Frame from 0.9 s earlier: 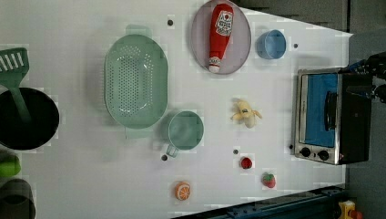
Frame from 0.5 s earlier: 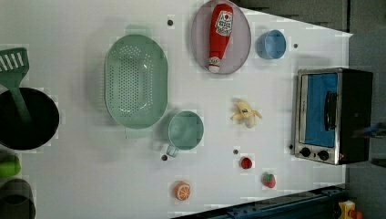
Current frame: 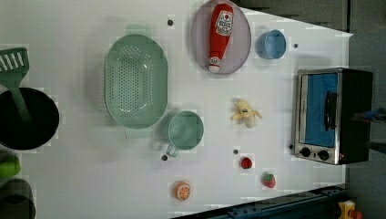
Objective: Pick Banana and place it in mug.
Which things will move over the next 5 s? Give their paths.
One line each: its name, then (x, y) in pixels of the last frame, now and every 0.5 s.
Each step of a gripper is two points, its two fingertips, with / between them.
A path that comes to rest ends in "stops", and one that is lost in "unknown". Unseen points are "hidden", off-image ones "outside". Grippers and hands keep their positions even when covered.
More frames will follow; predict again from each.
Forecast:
yellow peeled toy banana: (246, 113) (246, 113) (246, 113) (246, 113) (244, 113) (247, 114) (282, 112) (324, 113) (311, 127) (248, 139) (202, 137)
black robot gripper: (352, 117)/(366, 145) (278, 123)/(296, 141) (257, 112)/(276, 127) (245, 110)/(263, 124) (239, 111)/(250, 119) (242, 112)/(250, 117) (276, 110)/(285, 115) (317, 110)/(326, 115) (305, 124)/(314, 130) (240, 136)/(251, 142) (195, 135)/(205, 140)

